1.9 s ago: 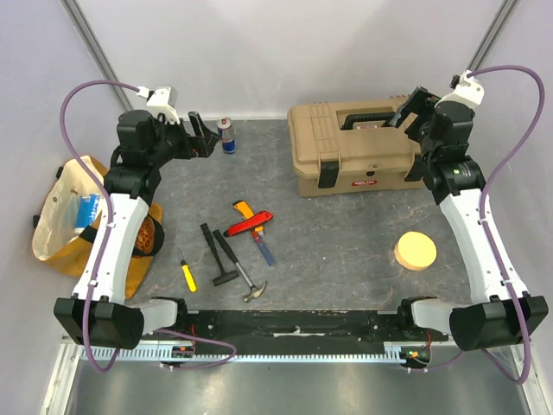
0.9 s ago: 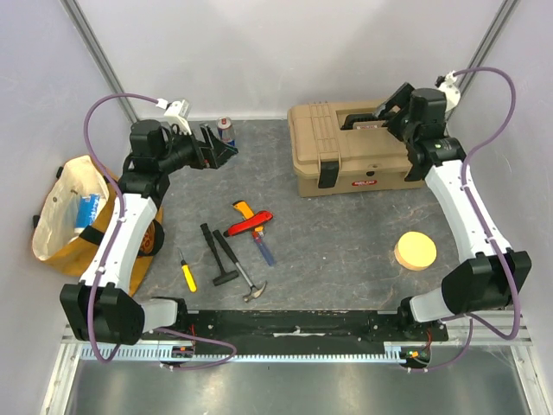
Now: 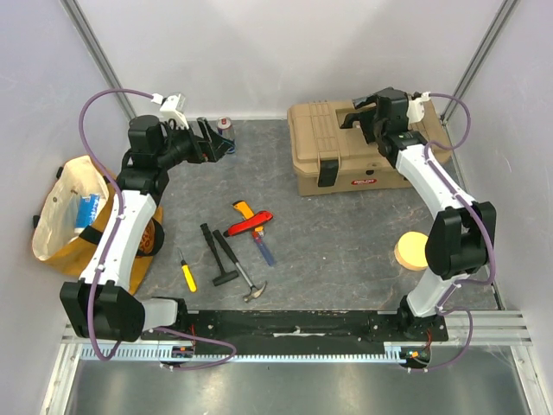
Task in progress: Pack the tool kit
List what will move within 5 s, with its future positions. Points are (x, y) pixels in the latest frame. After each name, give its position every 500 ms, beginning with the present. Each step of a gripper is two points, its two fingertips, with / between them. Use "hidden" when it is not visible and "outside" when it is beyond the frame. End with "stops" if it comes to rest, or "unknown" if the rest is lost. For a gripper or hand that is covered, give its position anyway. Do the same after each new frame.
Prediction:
tan toolbox: (368, 146) (364, 143) (334, 149) (309, 157) (300, 160) (295, 161) (291, 160) stops
red utility knife: (249, 224) (249, 224) (249, 224) (247, 226) (243, 230) (240, 231) (238, 233) stops
robot's left gripper: (210, 141)/(231, 142) (207, 142)/(229, 142) (212, 144)/(232, 144) (230, 155)/(248, 155) (241, 162)/(258, 161) (247, 161)/(263, 157) (254, 145)/(265, 142) (248, 138)/(267, 134) (244, 124)/(264, 121) (248, 125)/(268, 122) (248, 124)/(268, 120)
robot's right gripper: (357, 102)/(364, 123) (356, 110)/(357, 117) (331, 119)/(335, 125) (293, 135)/(299, 137) (304, 118)/(328, 125) (335, 146)/(358, 154) (322, 176)/(329, 177) (343, 145)/(363, 158) (362, 125)/(370, 145) (348, 114)/(343, 134) (342, 116)/(335, 136)

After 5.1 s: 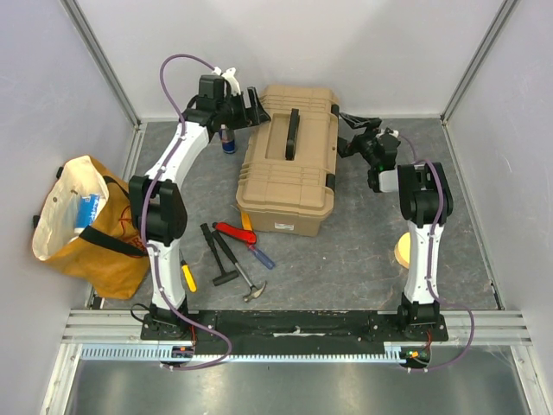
robot's right gripper: (339, 117)/(332, 136) (335, 117)/(327, 132) (333, 122)/(329, 130) (337, 121)/(337, 128) (340, 120)/(348, 136) (335, 112)/(347, 127) (327, 98)/(336, 104) (331, 108)/(339, 112) (335, 106)/(340, 109) (357, 120)/(370, 140) (341, 116)/(343, 137)

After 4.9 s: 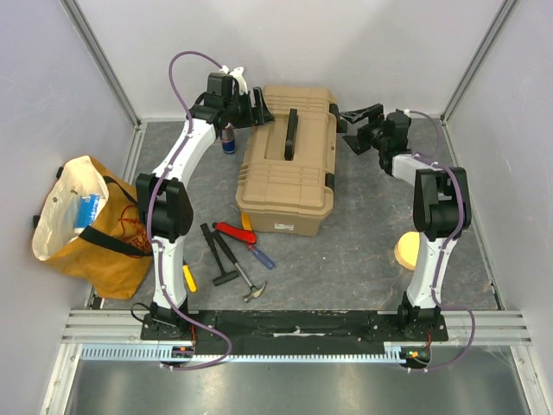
robot's left gripper: (252, 123)/(270, 120) (251, 123)/(270, 120) (252, 123)/(270, 120) (251, 123)/(269, 120) (250, 123)/(268, 120) (236, 132)/(256, 128) (220, 125)/(243, 120) (229, 163)/(249, 157) (248, 144)/(260, 141) (252, 134)/(266, 130) (235, 134)/(257, 127)
robot's right gripper: (342, 115)/(345, 136) (342, 108)/(342, 127) (332, 109)/(343, 125) (331, 107)/(349, 120) (356, 113)/(376, 128) (353, 160)/(371, 177) (349, 182)/(363, 199) (351, 185)/(365, 203) (351, 191)/(363, 210) (346, 192)/(347, 214) (337, 187)/(332, 210)

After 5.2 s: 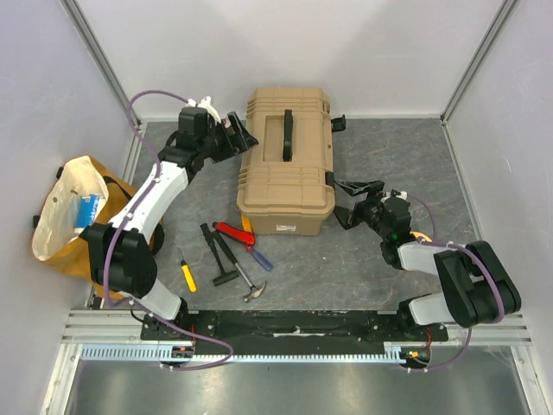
tan toolbox: (286, 161) (288, 158) (292, 156) (294, 158) (296, 160) (296, 159) (299, 158) (302, 159) (304, 161) (305, 163) (310, 159)
robot's left gripper: (236, 150)/(256, 142) (249, 155)/(268, 147) (253, 150)/(272, 142) (254, 149)/(273, 142) (256, 149)/(275, 142) (257, 148)/(277, 141) (259, 145)/(278, 138) (264, 151)/(288, 147) (250, 145)/(275, 142) (256, 170)/(275, 164) (267, 172)/(282, 163)
robot's right gripper: (335, 183)/(330, 205) (331, 178)/(324, 200) (332, 179)/(325, 199) (332, 181)/(328, 201) (327, 181)/(330, 197) (325, 185)/(327, 203) (325, 177)/(329, 193) (337, 183)/(339, 200) (346, 194)/(345, 212) (349, 195)/(341, 215) (355, 188)/(344, 208)

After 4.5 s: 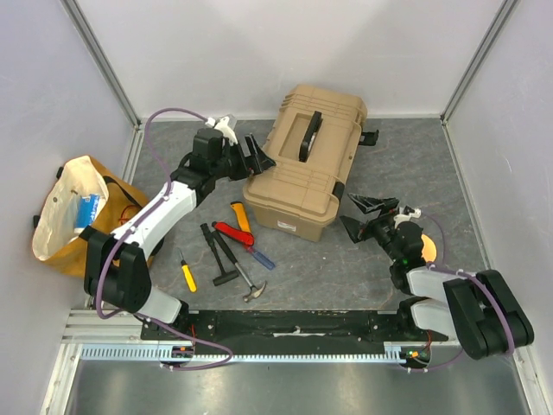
tan toolbox: (305, 163) (309, 159) (312, 156) (311, 155) (311, 155) (312, 155) (312, 155) (313, 155) (317, 157) (320, 158) (323, 160)
robot's left gripper: (255, 170)/(275, 164) (267, 172)/(282, 163) (268, 169)/(282, 160) (267, 169)/(282, 160) (267, 169)/(282, 160) (267, 167)/(282, 160) (268, 167)/(282, 160) (268, 167)/(282, 160) (268, 167)/(282, 160) (275, 172)/(290, 165) (275, 172)/(290, 166)
robot's right gripper: (348, 196)/(342, 215) (355, 188)/(344, 208) (354, 188)/(348, 200) (356, 187)/(356, 198) (359, 186)/(361, 194) (360, 182)/(367, 195) (360, 178)/(366, 189) (354, 171)/(366, 185) (353, 169)/(369, 184) (364, 175)/(381, 191) (365, 177)/(380, 193)

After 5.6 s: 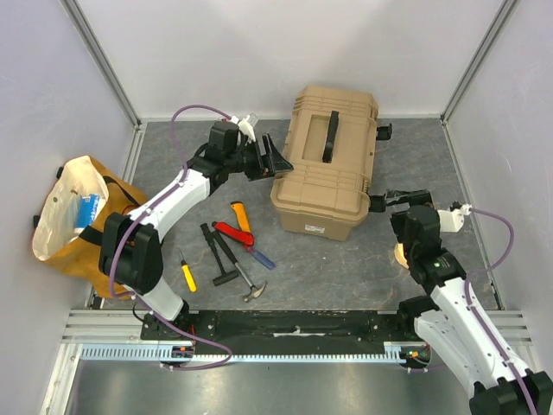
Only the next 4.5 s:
tan toolbox: (326, 163) (326, 163) (326, 163) (325, 163) (324, 162) (314, 158) (312, 156) (311, 153) (306, 147) (300, 142)
robot's left gripper: (275, 172)/(291, 167) (283, 132)/(302, 133) (318, 143)/(340, 149) (325, 145)/(331, 147) (318, 144)/(324, 144) (299, 132)/(304, 130) (296, 128)/(301, 126) (294, 125)/(298, 123) (281, 116)/(285, 113) (248, 110)/(250, 106)
robot's right gripper: (390, 191)/(398, 215) (399, 185)/(416, 207) (396, 181)/(417, 201) (395, 180)/(416, 200) (387, 181)/(407, 199) (361, 180)/(378, 191) (341, 174)/(359, 184) (331, 175)/(349, 184) (344, 171)/(361, 179) (345, 170)/(361, 178)

